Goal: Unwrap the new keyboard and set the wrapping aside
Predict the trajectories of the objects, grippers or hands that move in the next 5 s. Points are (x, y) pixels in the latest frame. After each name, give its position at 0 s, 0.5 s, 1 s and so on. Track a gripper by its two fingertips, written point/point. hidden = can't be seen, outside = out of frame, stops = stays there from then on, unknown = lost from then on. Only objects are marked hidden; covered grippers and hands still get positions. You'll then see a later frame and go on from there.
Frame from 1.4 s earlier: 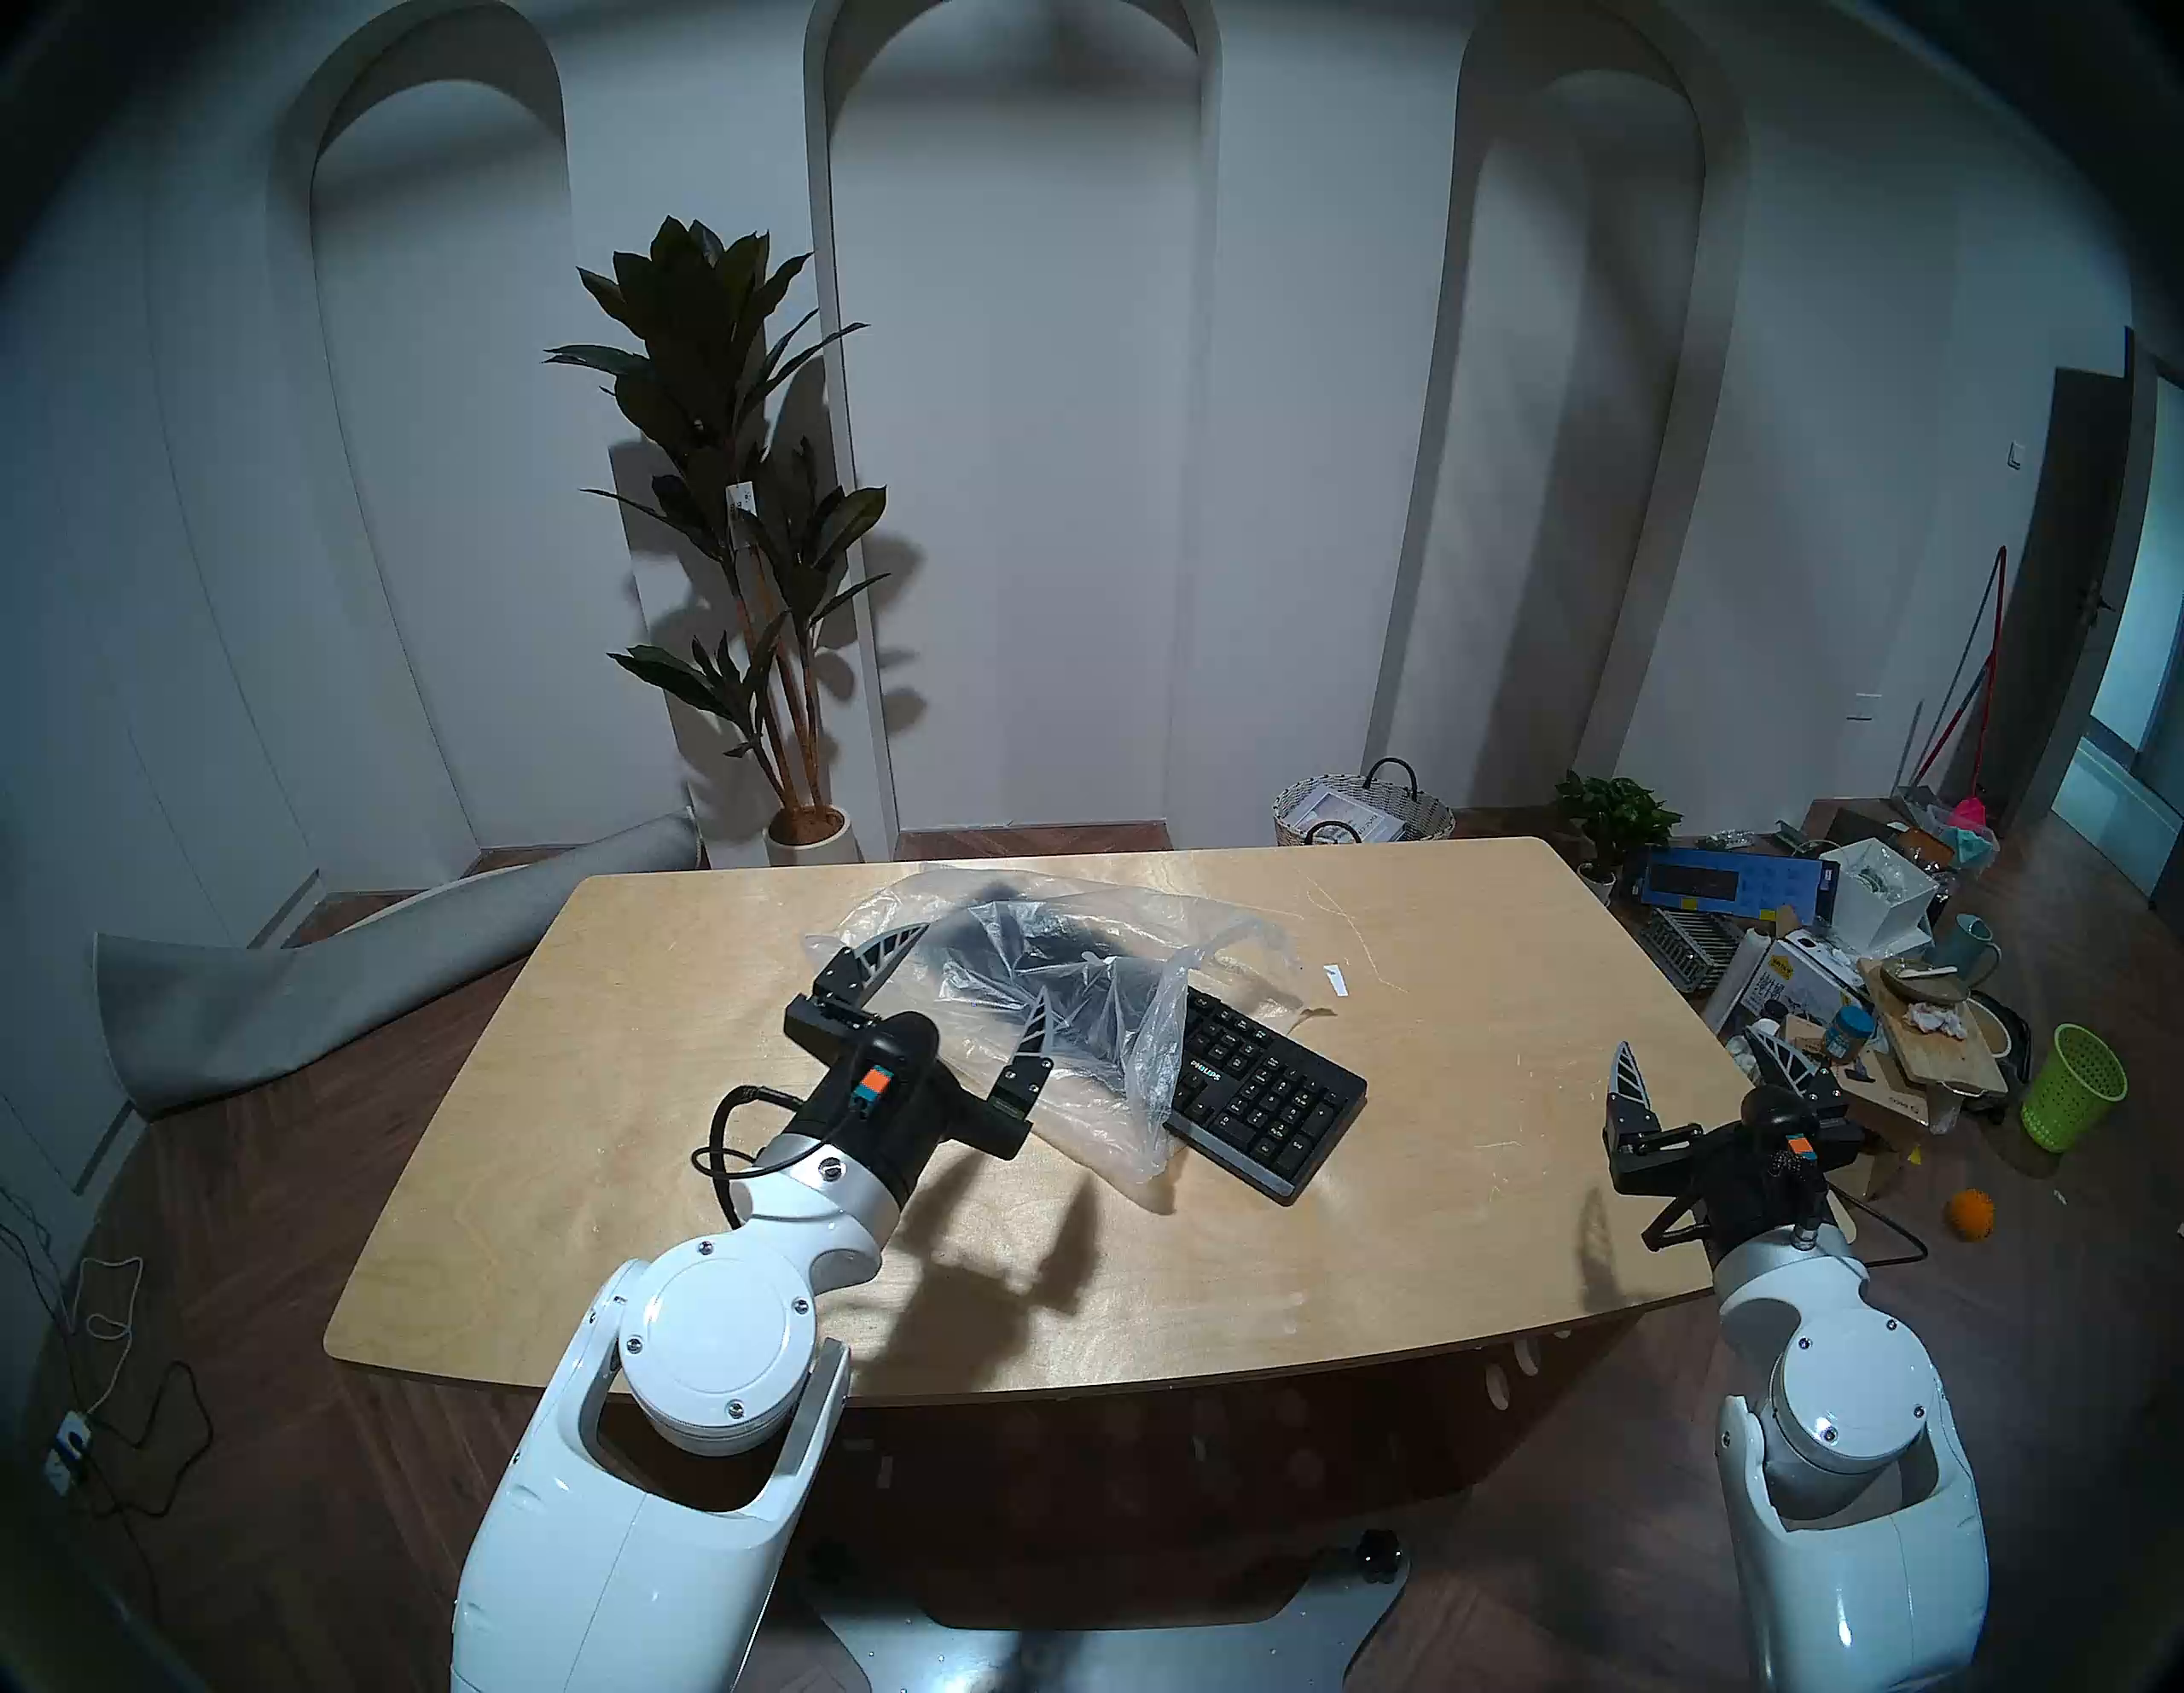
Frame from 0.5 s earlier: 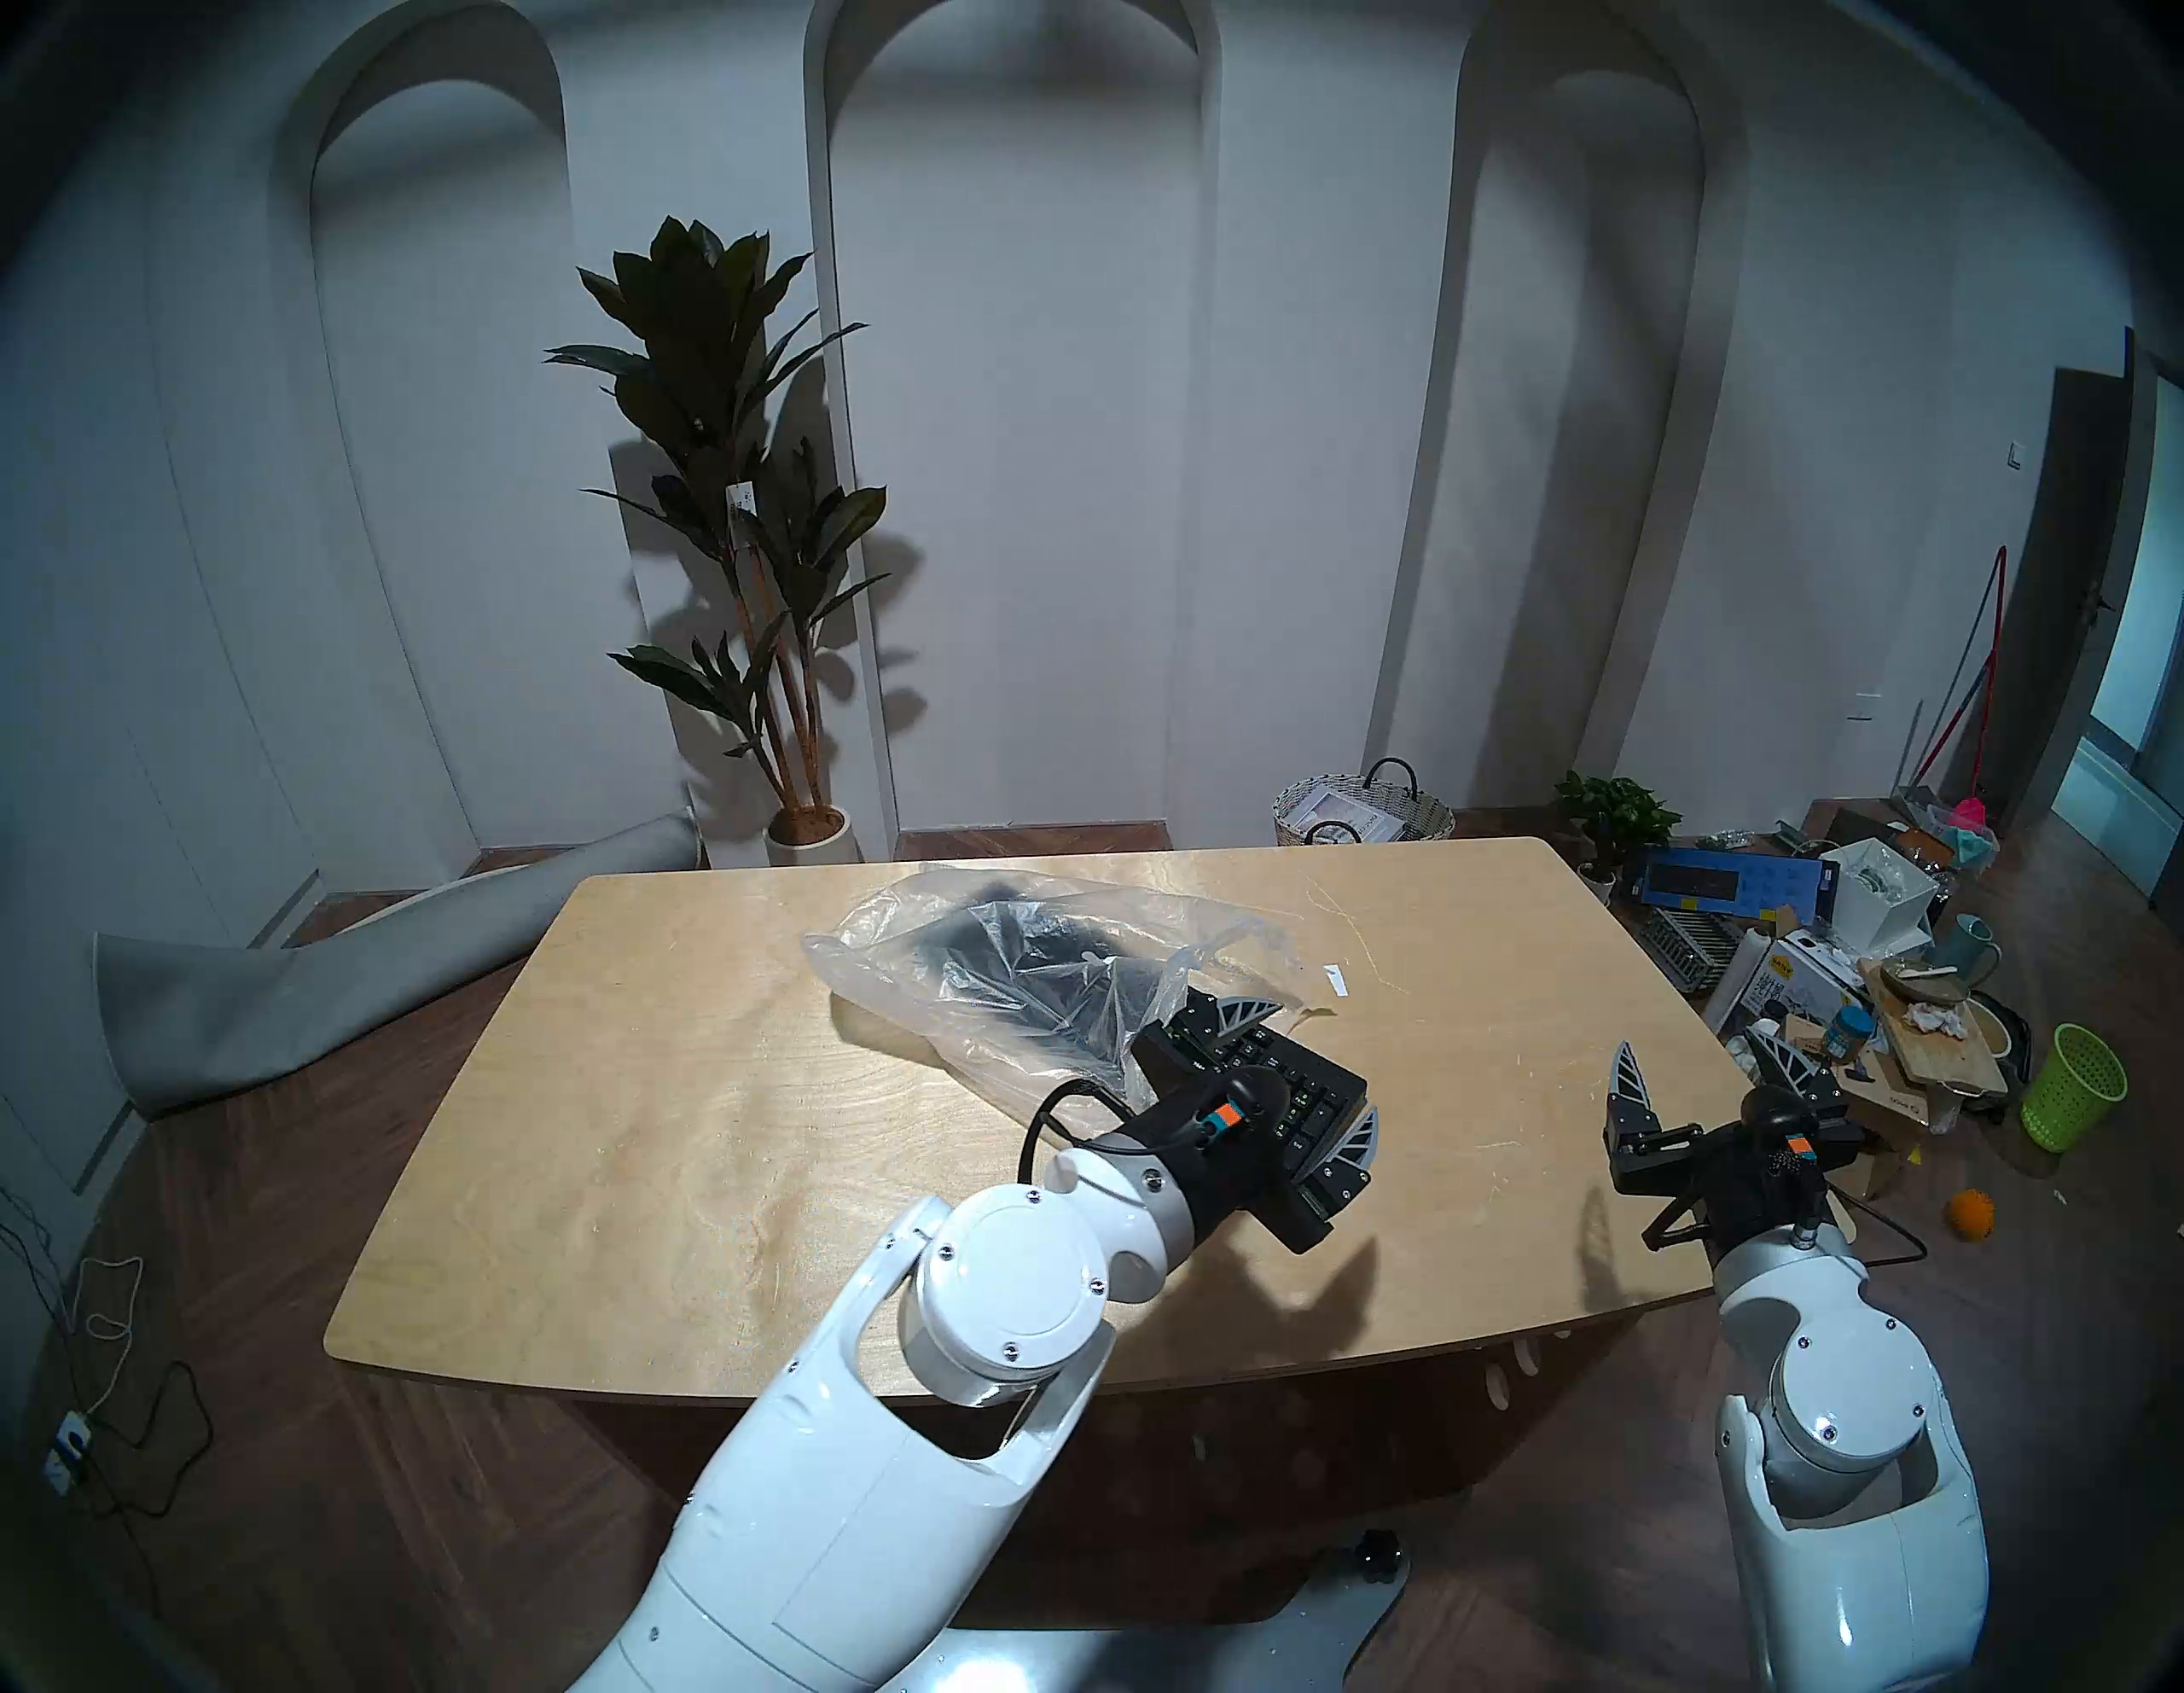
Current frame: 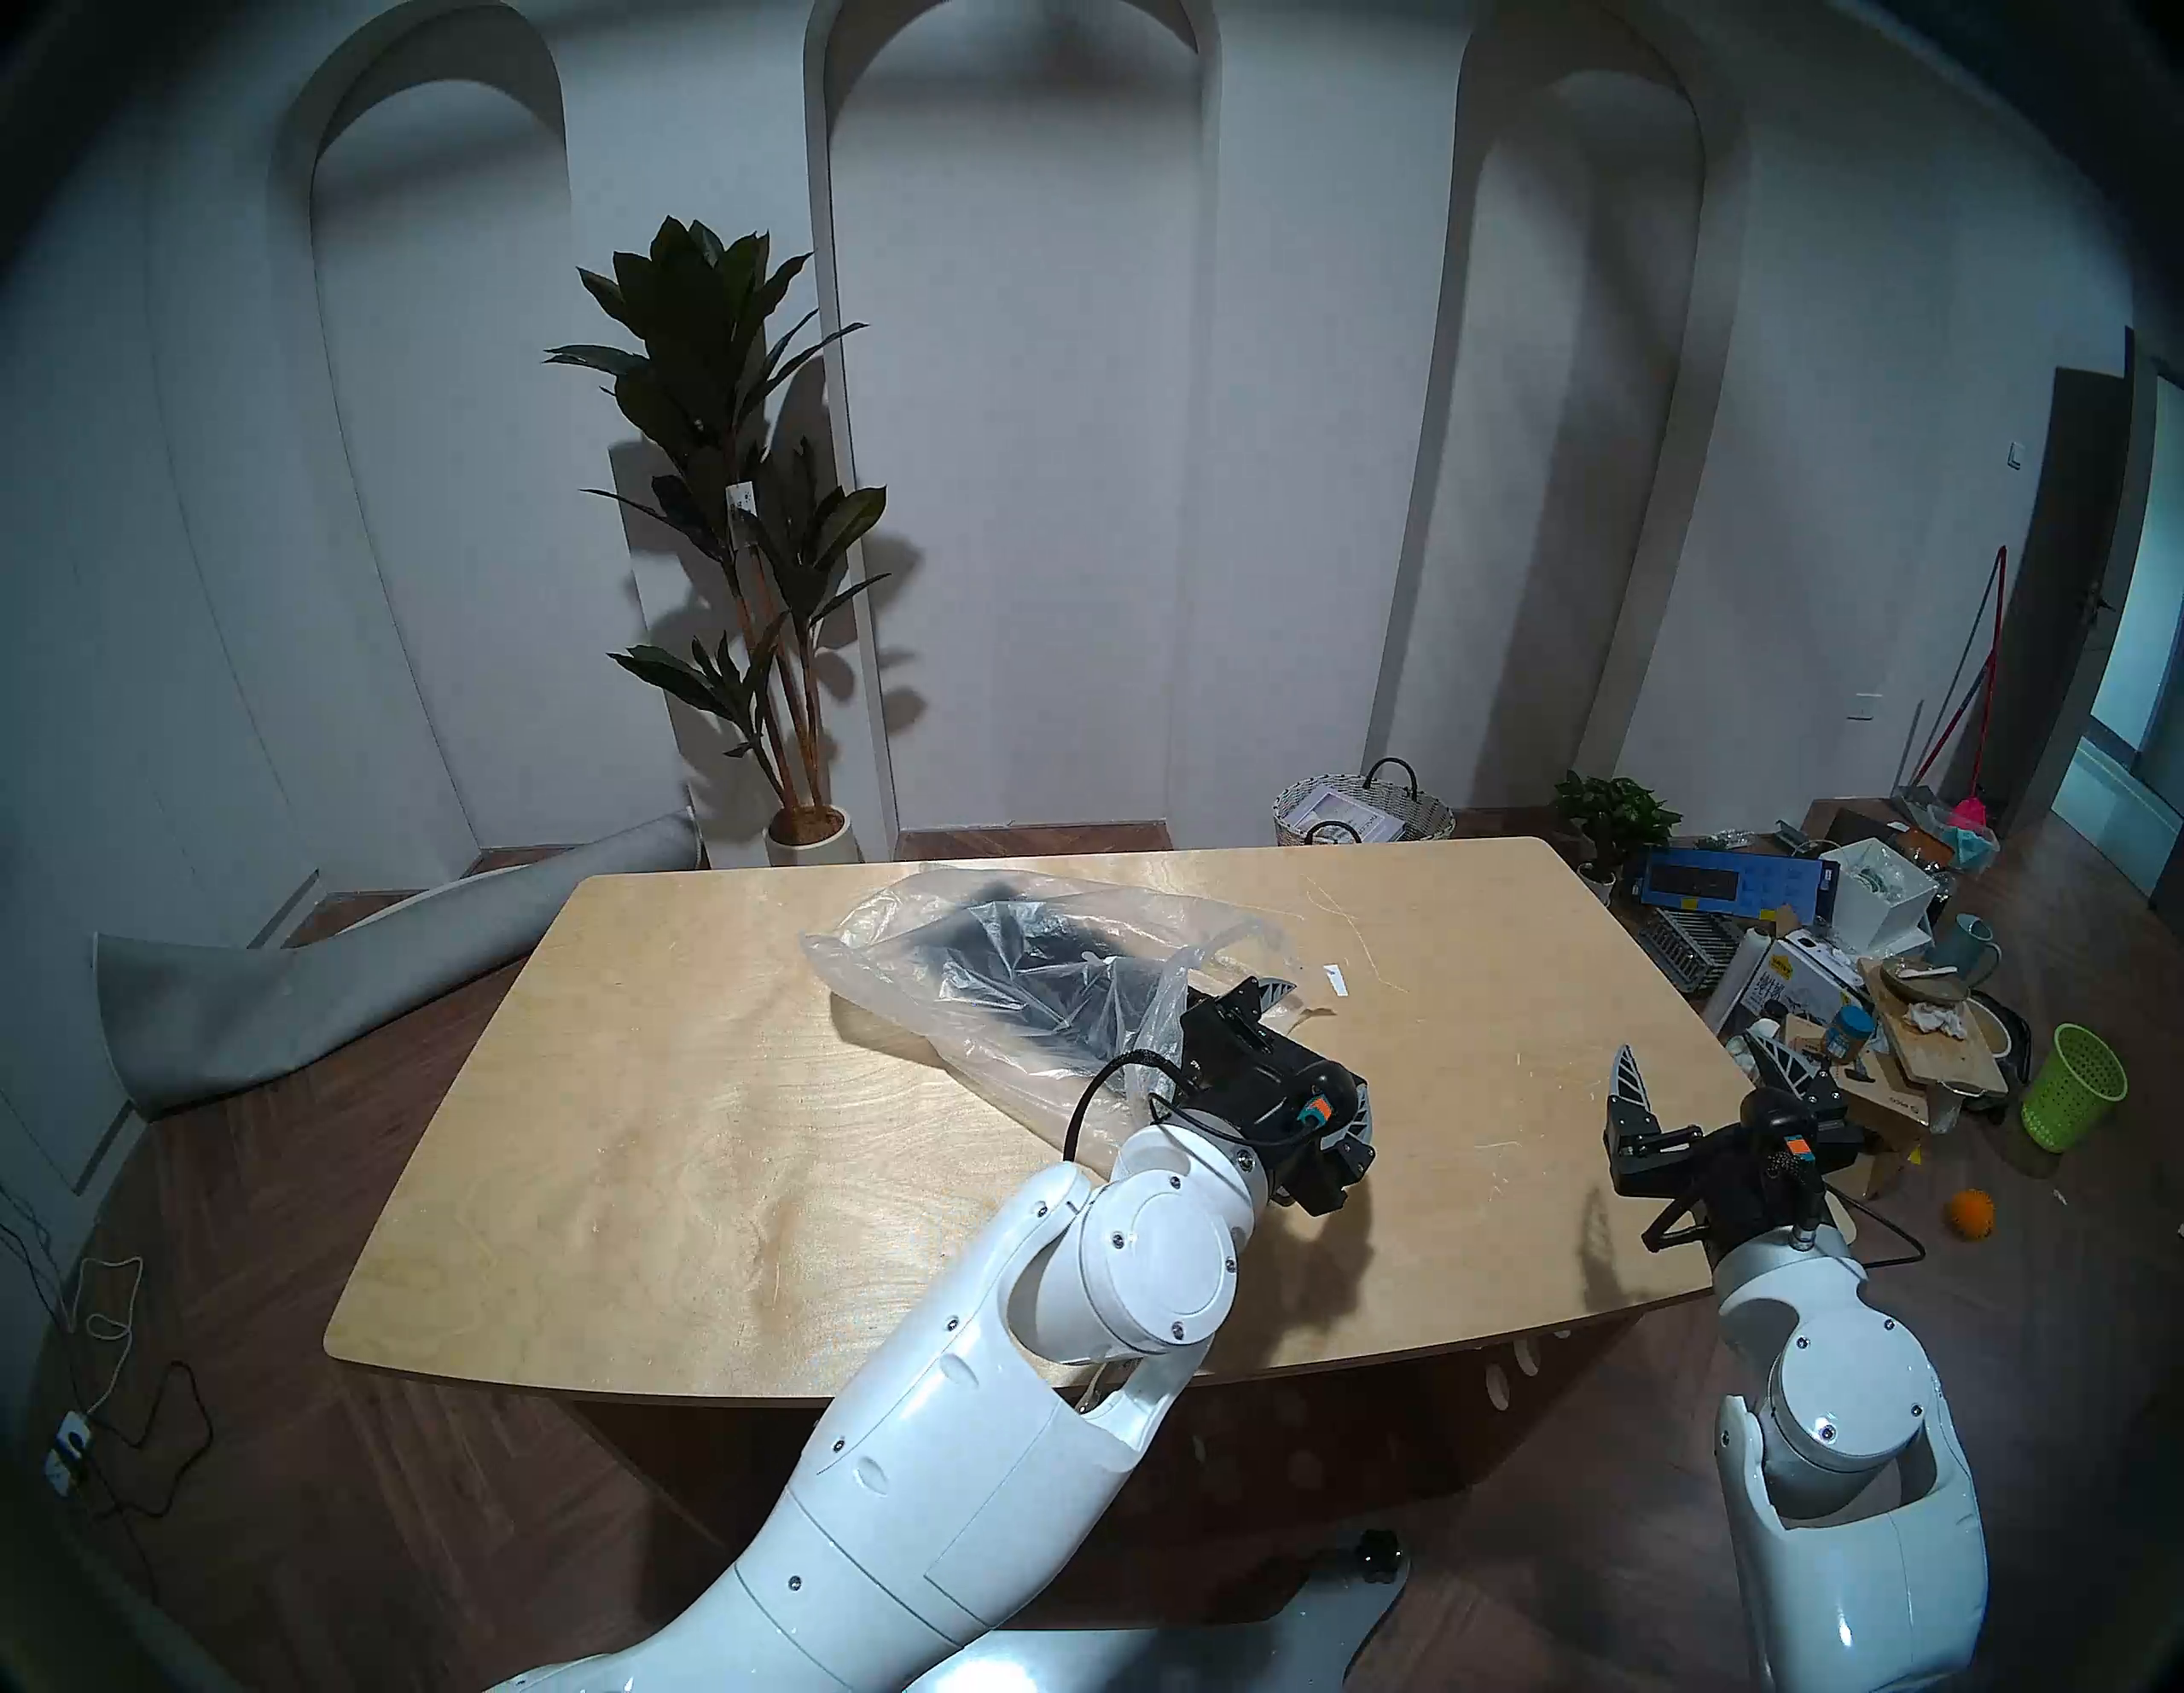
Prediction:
black keyboard: (1143, 1034) (1143, 1034) (1143, 1034) (1143, 1034) (1143, 1034) (1143, 1034) (1143, 1034) (1137, 1035) (1127, 1036) (1117, 1037) (1059, 1013)
clear plastic bag: (1061, 997) (1061, 997) (1061, 997) (1060, 994) (1058, 988) (1053, 991) (1047, 993) (1047, 984) (1052, 970) (1056, 955) (1030, 920)
robot's left gripper: (1297, 994)/(1358, 1086) (1237, 936)/(1282, 1020) (1172, 900)/(1205, 978) (1195, 939)/(1207, 959) (1208, 903)/(1210, 906) (1162, 876)/(1163, 879) (1189, 950)/(1166, 1036) (1134, 935)/(1078, 998) (1111, 875)/(1065, 937) (1111, 804)/(1111, 806) (1060, 741)/(1062, 744)

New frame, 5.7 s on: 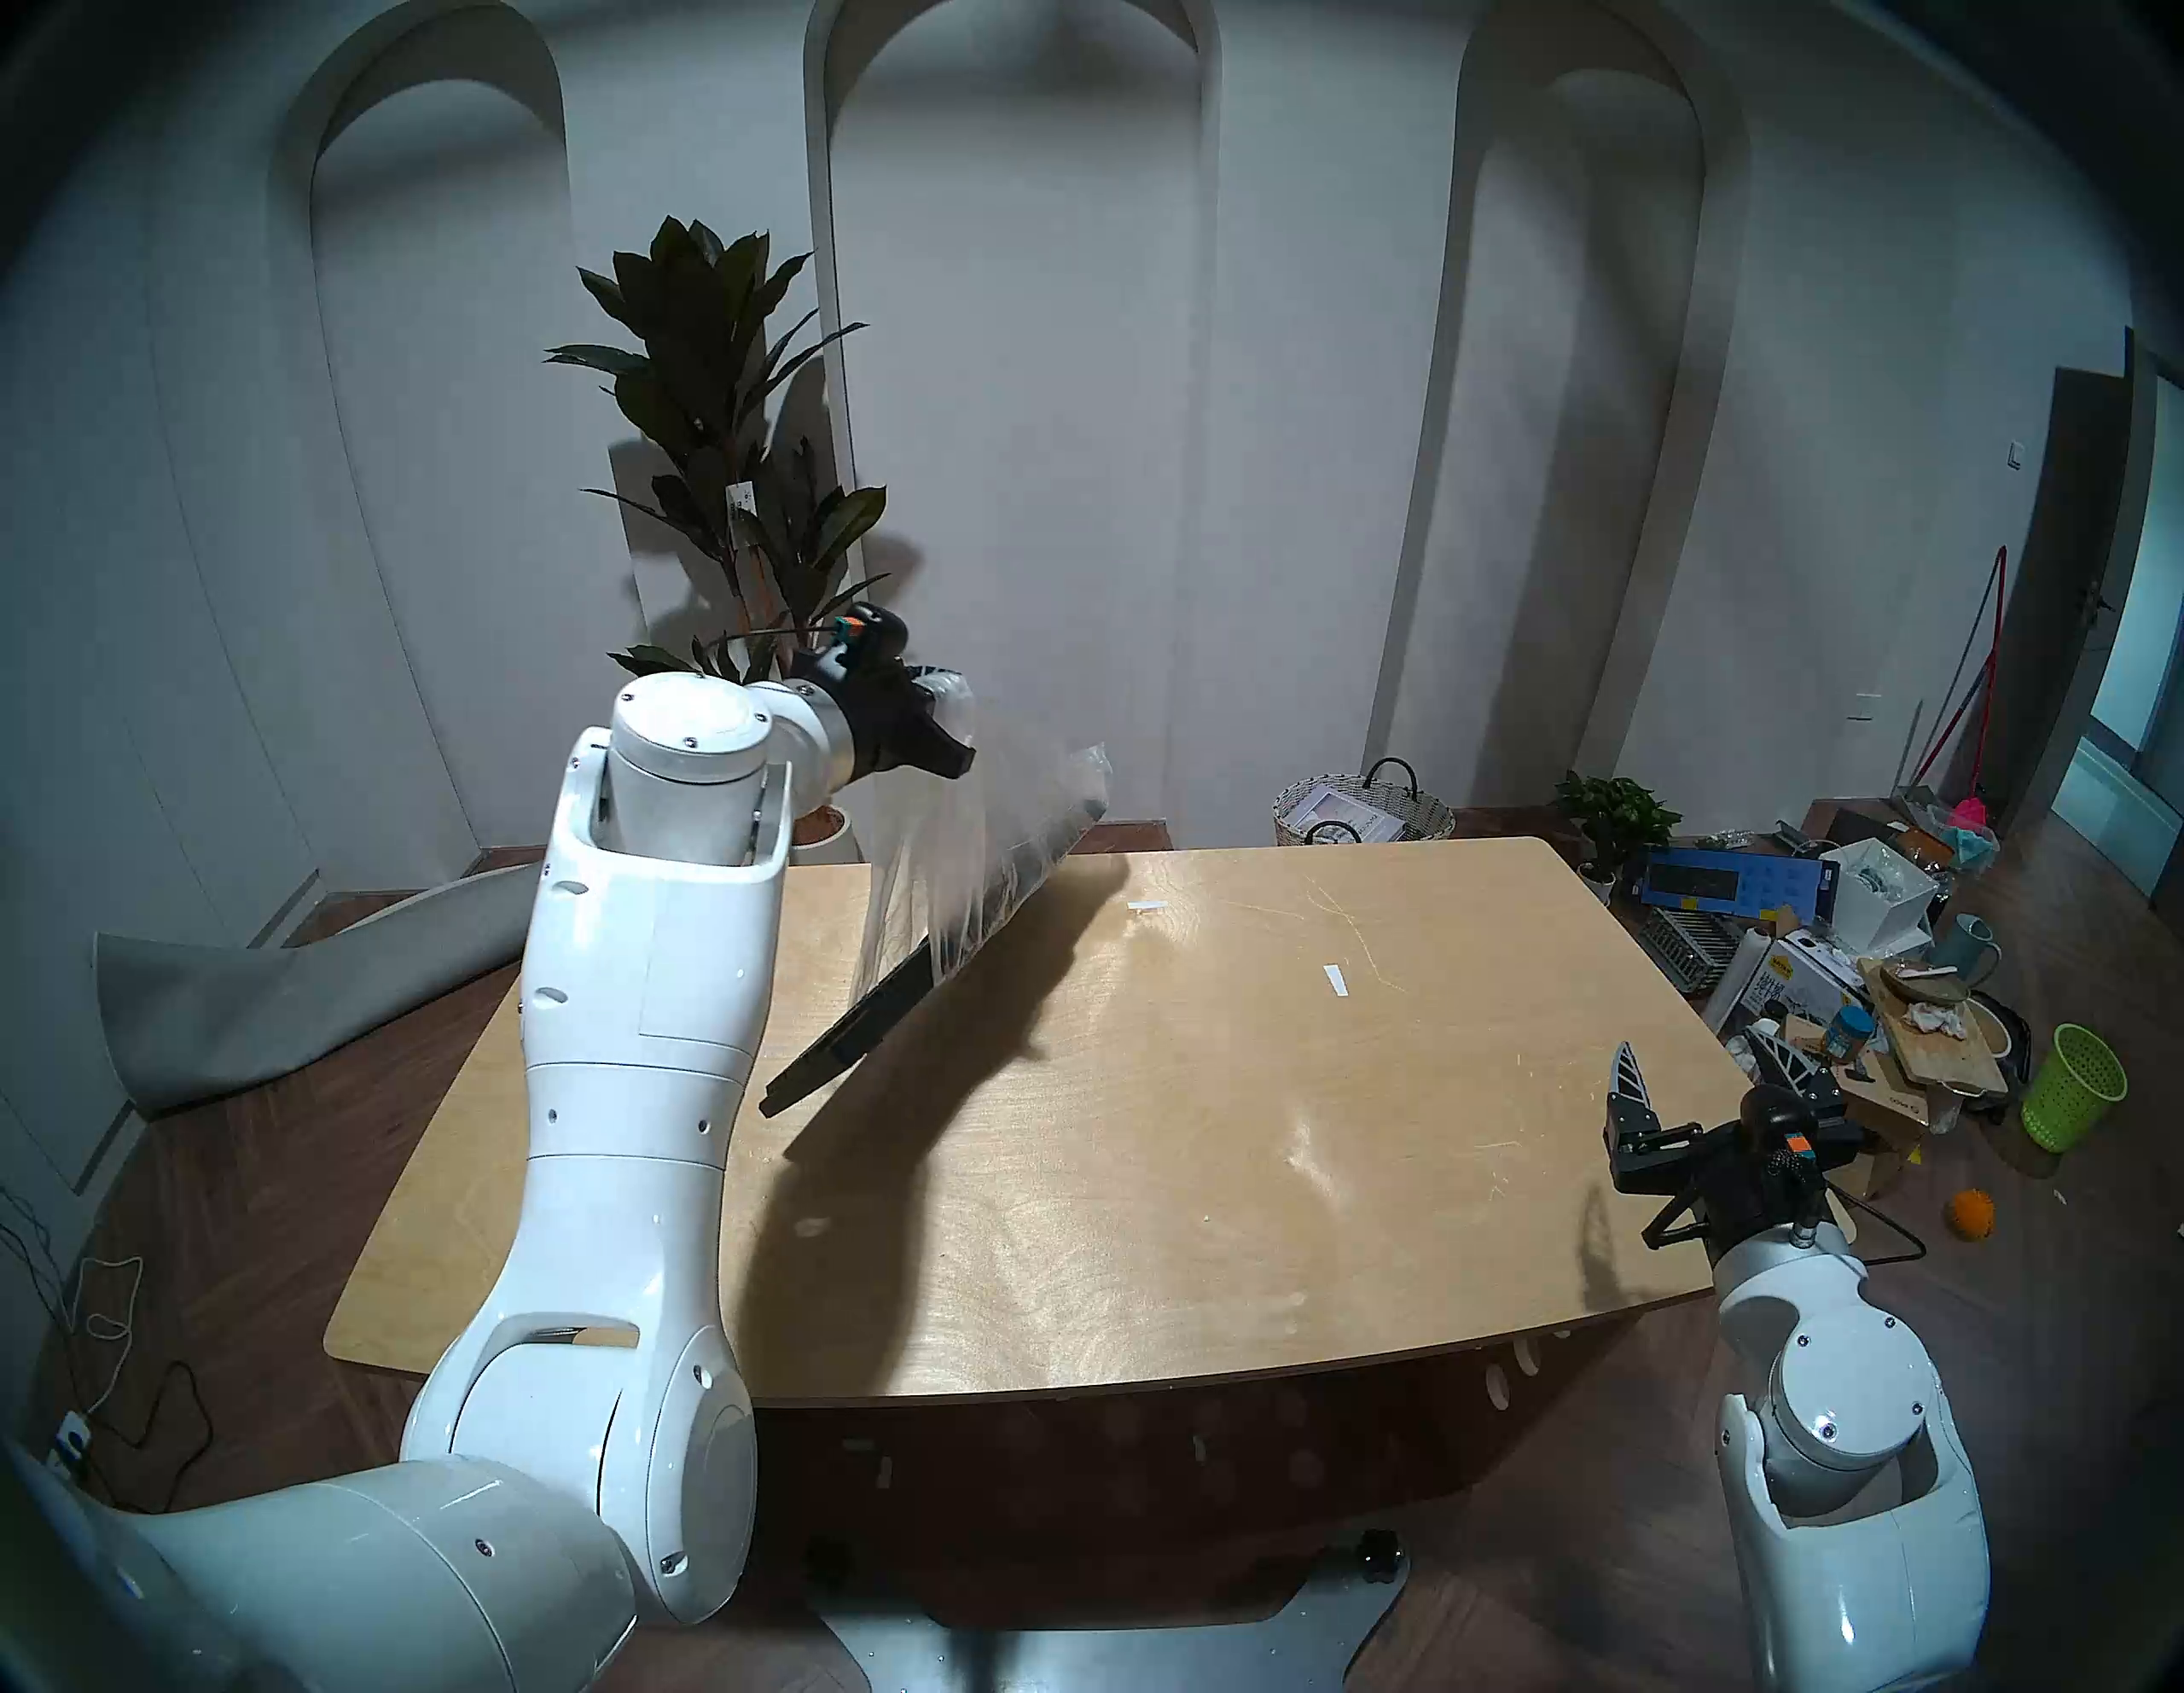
black keyboard: (935, 956) (937, 920) (940, 885) (942, 850) hidden hidden hidden (915, 844) (960, 829) hidden hidden
clear plastic bag: (966, 853) (934, 817) (902, 780) (870, 744) hidden hidden (823, 741) (779, 727) (807, 727) (883, 746) (882, 744)
robot's left gripper: (959, 675)/(961, 677) (859, 607)/(862, 607) (812, 534)/(815, 534) (852, 537)/(855, 537) (861, 540)/(864, 540) (856, 517)/(860, 517) (804, 513)/(807, 512) (774, 465)/(778, 465) (815, 460)/(818, 460) (877, 493)/(881, 493) (864, 492)/(868, 492)
robot's right gripper: (1741, 1031)/(1623, 1044) (1742, 1031)/(1624, 1043) (1742, 1030)/(1624, 1042) (1729, 1032)/(1612, 1043) (1530, 1008)/(1425, 1016) (1396, 963)/(1284, 971) (1397, 994)/(1278, 1001) (1421, 998)/(1305, 1008) (1409, 969)/(1296, 984) (1408, 946)/(1293, 963) (1424, 949)/(1307, 964)

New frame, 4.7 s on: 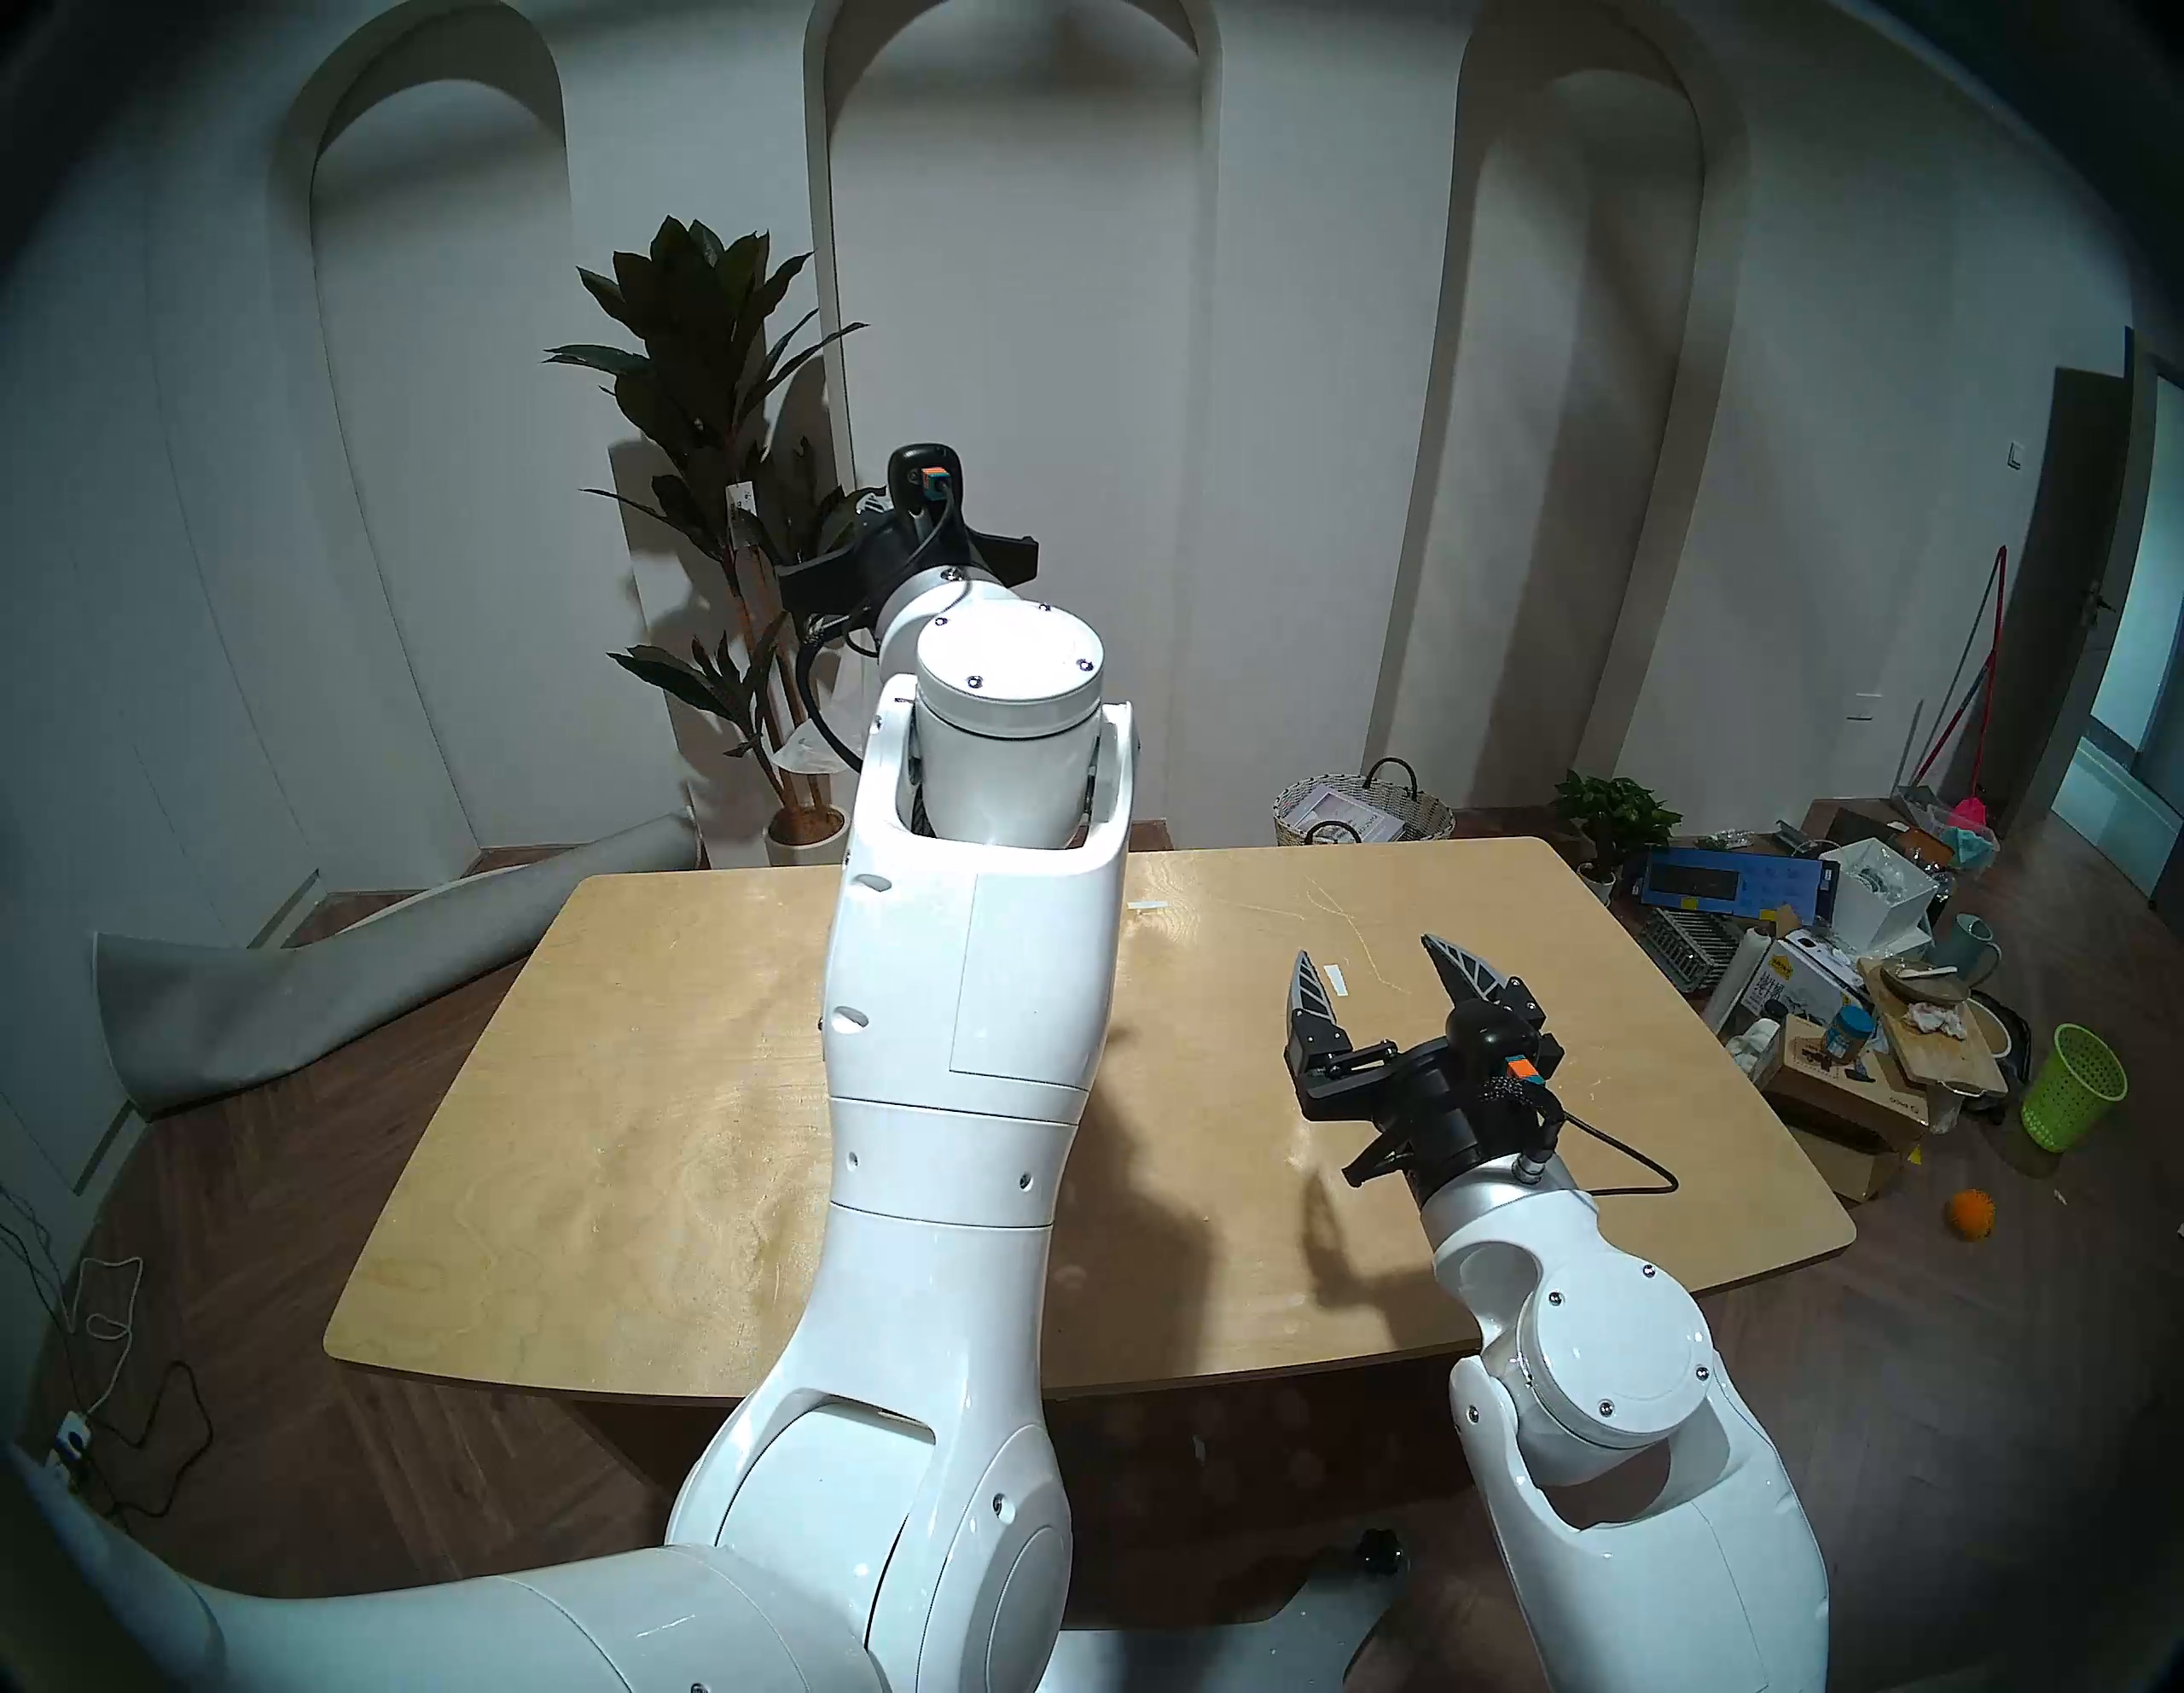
black keyboard: hidden hidden (965, 839) (975, 840) hidden hidden (996, 843) (1005, 857) (1029, 920) (1089, 956) (1169, 956)
clear plastic bag: (908, 751) (864, 740) (828, 731) (822, 733) (837, 734) (835, 732) (869, 731) (895, 733) (865, 744) (887, 759) (955, 773)
robot's left gripper: (870, 495)/(874, 495) (857, 481)/(860, 480) (850, 470)/(853, 470) (850, 470)/(854, 469) (851, 470)/(854, 469) (851, 470)/(855, 469) (851, 464)/(855, 464) (856, 461)/(860, 460) (895, 481)/(899, 480) (963, 492)/(967, 492) (1017, 513)/(1021, 513)
robot's right gripper: (1419, 939)/(1303, 955) (1416, 953)/(1299, 970) (1301, 1001)/(1191, 1018) (1148, 1021)/(1047, 1043) (1099, 975)/(1001, 1003) (1053, 902)/(954, 935) (1076, 871)/(1025, 883) (1099, 880)/(1075, 887) (1052, 986)/(1027, 998) (1124, 1047)/(1098, 1061) (1209, 1057)/(1183, 1073)

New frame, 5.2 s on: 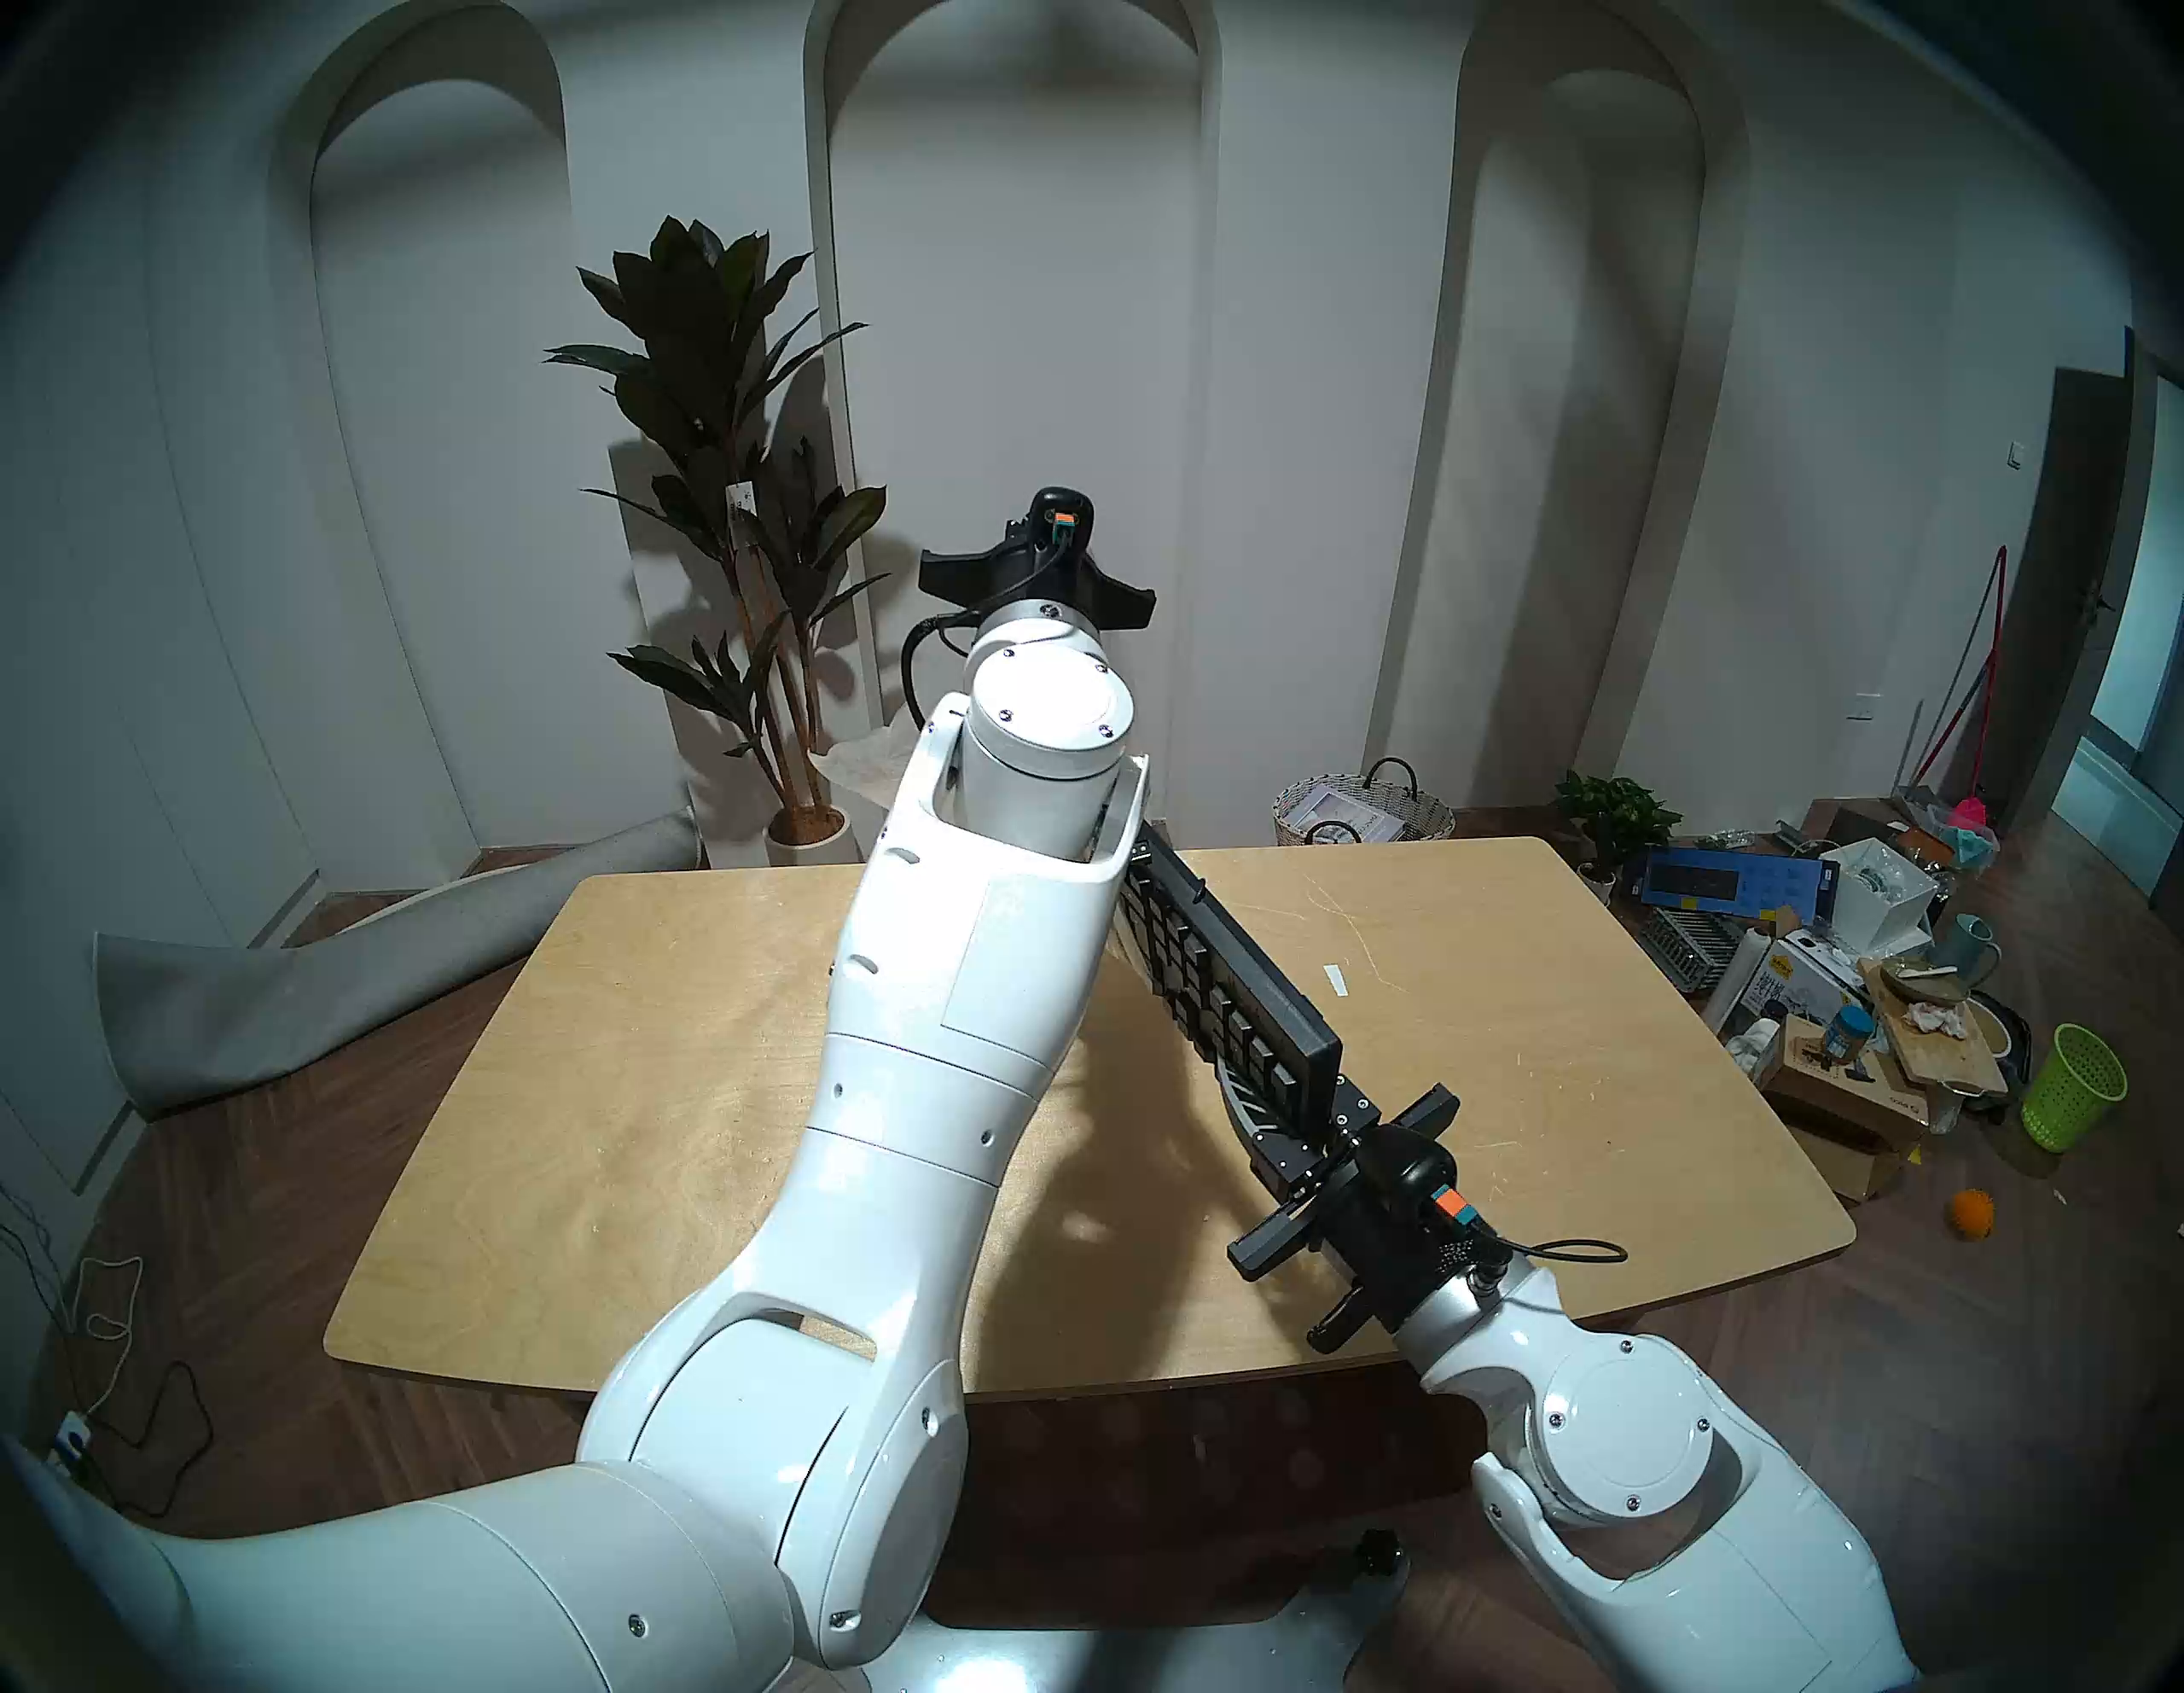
black keyboard: (1201, 956) (1191, 922) (1181, 915) (1192, 892) (1213, 885) (1309, 864) (1422, 839) (1504, 819) (1488, 830) (1420, 860) (1338, 939)
clear plastic bag: (983, 778) (996, 778) (983, 771) (974, 774) (921, 761) (841, 714) (757, 660) (697, 618) (689, 593) (706, 573) (717, 590)
robot's left gripper: (1038, 506)/(1041, 506) (1033, 518)/(1036, 520) (991, 560)/(993, 562) (956, 587)/(958, 589) (889, 584)/(891, 587) (822, 546)/(823, 548) (704, 468)/(706, 470) (618, 392)/(620, 394) (623, 397)/(626, 399) (620, 360)/(623, 362) (626, 388)/(628, 390)
robot's right gripper: (1238, 1045)/(1213, 1062) (1248, 1004)/(1222, 1026) (1286, 984)/(1260, 1010) (1338, 956)/(1312, 985) (1363, 960)/(1336, 990) (1437, 926)/(1409, 954) (1572, 892)/(1542, 914) (1664, 888)/(1638, 894) (1684, 818)/(1667, 813) (1547, 890)/(1538, 877) (1501, 961)/(1491, 947)

